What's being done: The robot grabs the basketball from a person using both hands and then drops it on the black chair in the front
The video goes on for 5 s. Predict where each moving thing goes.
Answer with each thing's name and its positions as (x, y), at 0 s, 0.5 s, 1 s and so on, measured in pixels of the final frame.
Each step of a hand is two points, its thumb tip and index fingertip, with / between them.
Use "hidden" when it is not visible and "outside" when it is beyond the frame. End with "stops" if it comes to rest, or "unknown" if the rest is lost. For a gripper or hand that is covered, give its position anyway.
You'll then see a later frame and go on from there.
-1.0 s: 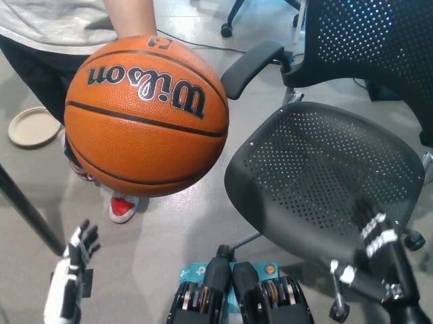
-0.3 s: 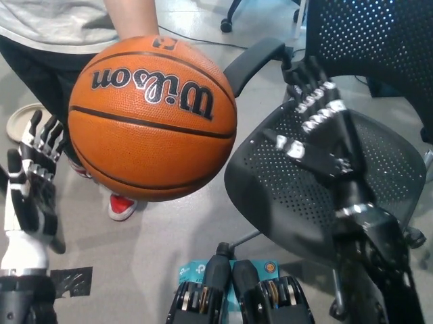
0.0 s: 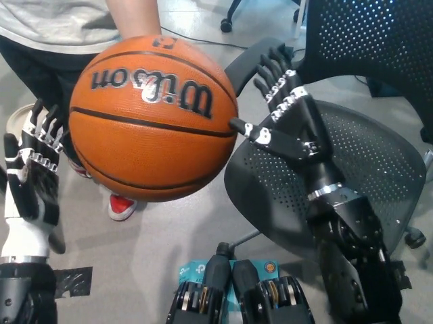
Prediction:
orange basketball: (154, 118) (140, 127) (139, 128) (143, 142) (153, 135) (183, 101) (262, 48) (319, 46) (331, 71) (348, 80) (367, 101)
left robot hand: (9, 135)/(39, 101) (14, 134)/(44, 101) (16, 134)/(46, 102) (42, 137)/(54, 110) (69, 123)/(69, 99) (106, 81)/(101, 58) (190, 21)/(173, 14) (263, 8)/(242, 12) (291, 21)/(271, 32) (272, 17)/(261, 26) (216, 10)/(224, 3)
right robot hand: (231, 122)/(273, 49) (214, 127)/(252, 41) (205, 134)/(234, 56) (196, 137)/(217, 78) (198, 122)/(222, 77) (232, 94)/(263, 46) (323, 27)/(359, 11) (376, 12)/(415, 9) (380, 30)/(418, 24) (386, 29)/(419, 27) outside
human hand: outside outside outside outside outside outside (137, 79)/(95, 116) (52, 62)/(47, 69) (52, 46)/(65, 57) (72, 47)/(88, 58) (58, 39)/(75, 50)

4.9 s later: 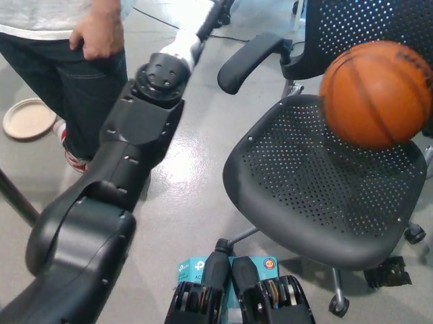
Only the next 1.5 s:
orange basketball: (376, 95) (342, 120) (344, 120) (364, 130)
left robot hand: (223, 0)/(229, 0) (195, 39)/(211, 13) (155, 158)/(172, 129) (111, 253)/(124, 227)
right robot hand: outside outside (356, 202)/(428, 152) (330, 260)/(382, 212)
human hand: (72, 48)/(87, 58) (19, 14)/(40, 27) outside outside

